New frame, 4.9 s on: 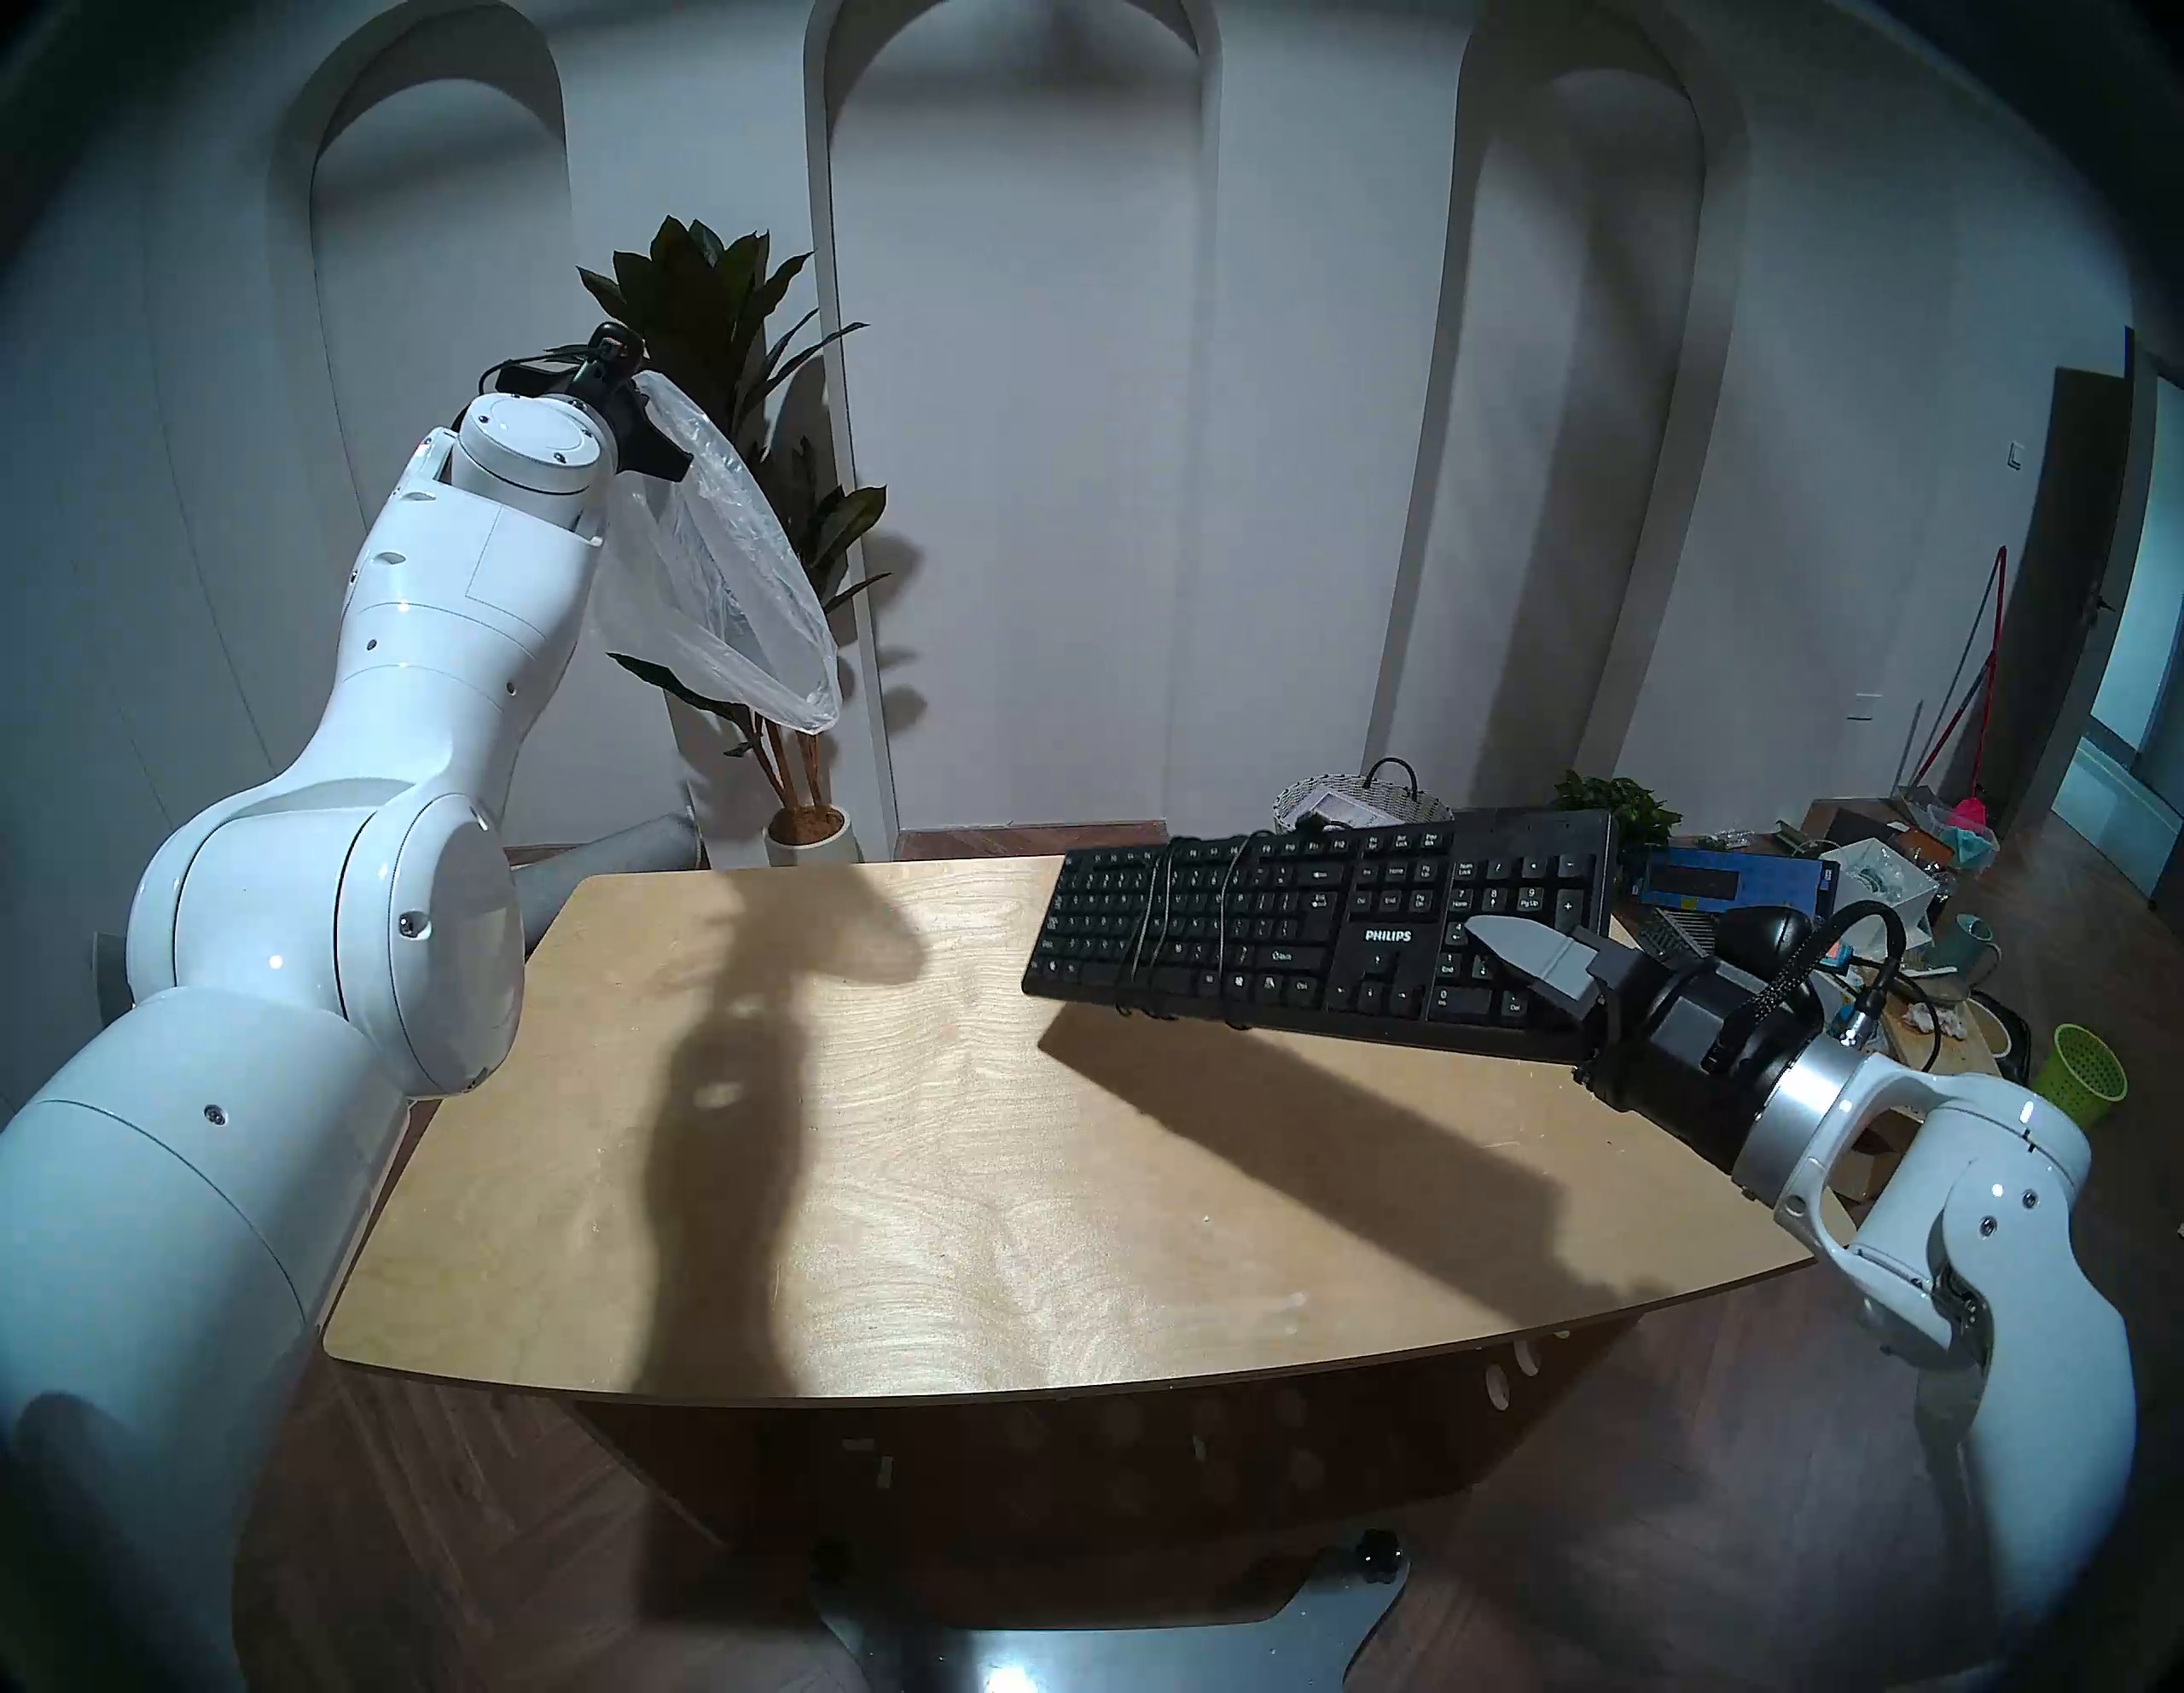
black keyboard: (1321, 928) (1409, 980) (1423, 1007) (1422, 1038) (1421, 1068) (1420, 1099) (1446, 1105) (1483, 1103) stops
clear plastic bag: (713, 580) (730, 628) (741, 642) (761, 655) (782, 669) (802, 683) (791, 680) (775, 671) (731, 667) (682, 663) (680, 713)
robot's left gripper: (621, 372)/(623, 374) (649, 429)/(652, 431) (665, 445)/(667, 446) (712, 461)/(715, 463) (746, 478)/(749, 480) (749, 481)/(751, 483) (727, 484)/(730, 486) (705, 479)/(707, 481) (658, 370)/(661, 372) (579, 416)/(582, 418) (584, 520)/(586, 522)
robot's right gripper: (1478, 939)/(1469, 925) (1560, 986)/(1546, 976) (1594, 1020)/(1584, 1007) (1527, 1037)/(1517, 1021) (1550, 1149)/(1536, 1133) (1658, 1173)/(1639, 1160) (1691, 1162)/(1674, 1155) (1773, 1137)/(1694, 1123) (1916, 1005)/(1842, 982) (2009, 882)/(1951, 841) (2049, 836)/(2007, 786)

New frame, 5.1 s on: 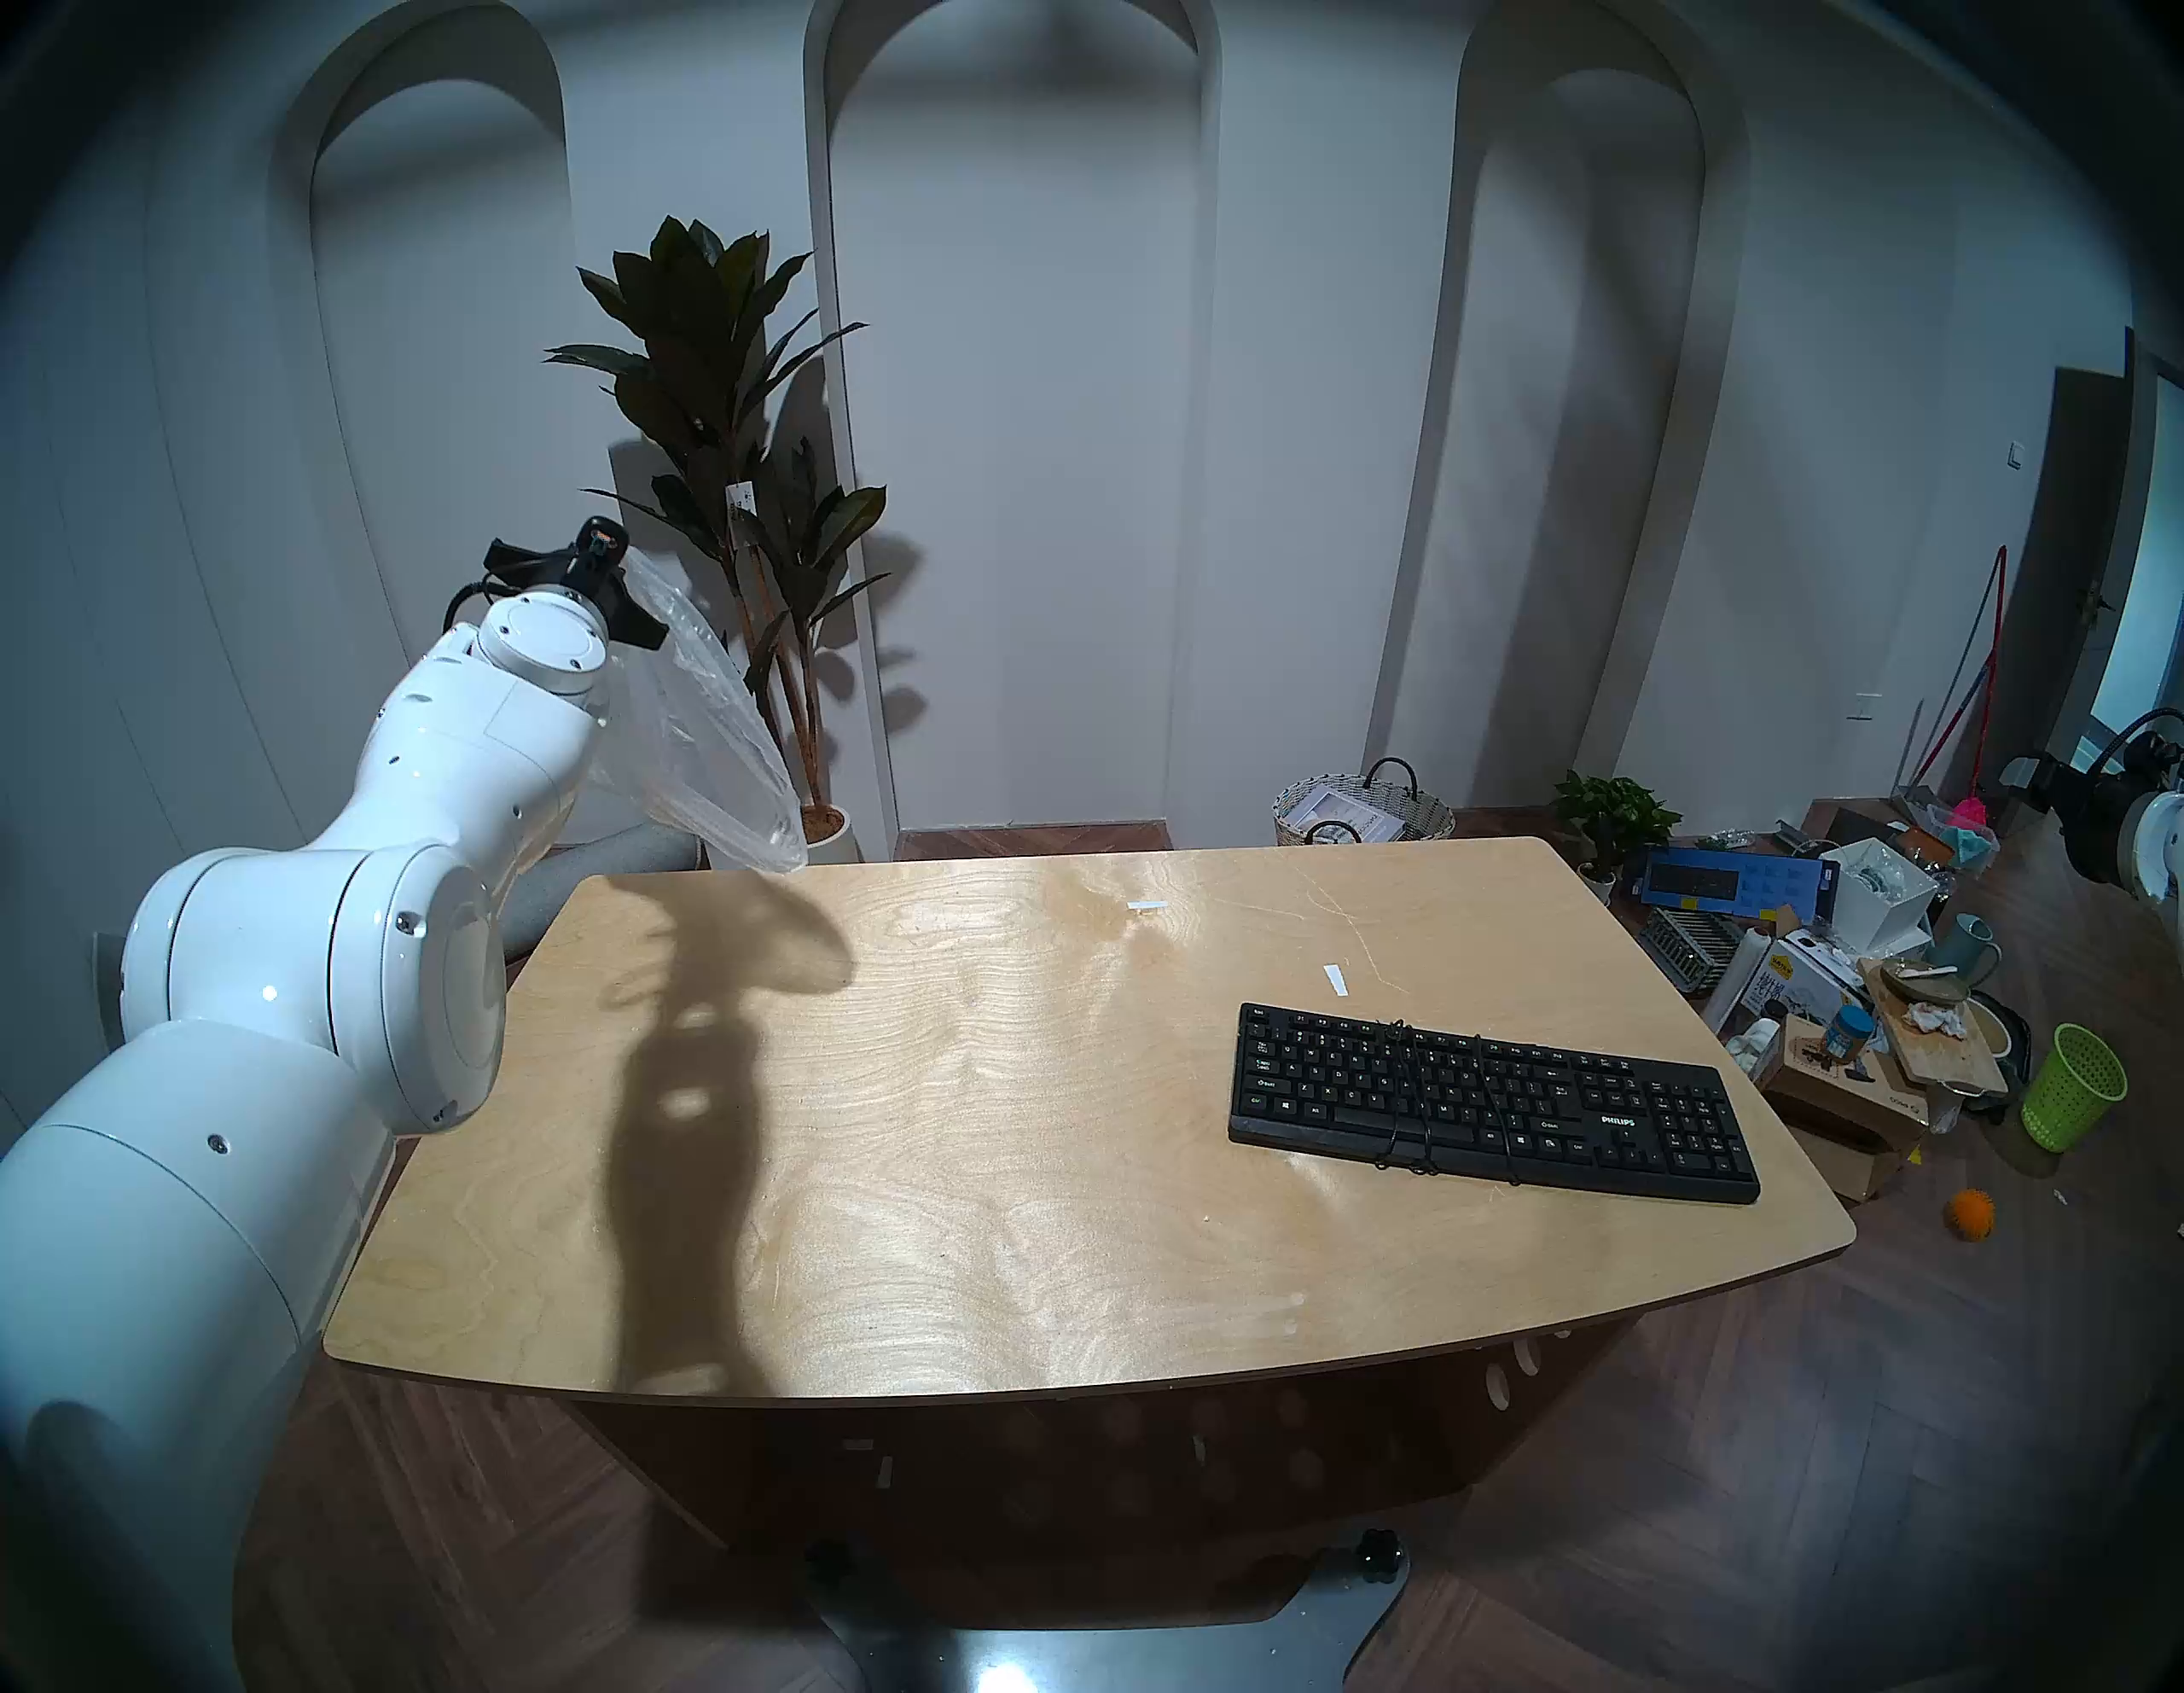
clear plastic bag: (686, 731) (675, 747) (650, 690) (631, 601) (644, 582) (658, 617) (689, 689) (719, 782) (728, 843) (735, 885) (741, 946)
robot's left gripper: (594, 542)/(597, 544) (584, 583)/(587, 584) (540, 514)/(543, 515) (500, 386)/(503, 387) (524, 382)/(528, 383) (545, 408)/(548, 409) (590, 496)/(593, 497) (635, 591)/(638, 593) (657, 644)/(659, 646) (674, 697)/(676, 699) (698, 835)/(699, 837)
robot's right gripper: (2051, 830)/(2011, 780) (2047, 816)/(2006, 764) (2029, 816)/(1981, 765) (2011, 820)/(1960, 769) (2000, 828)/(1948, 778) (1990, 838)/(1936, 788) (1990, 851)/(1934, 802) (1992, 862)/(1936, 814) stops

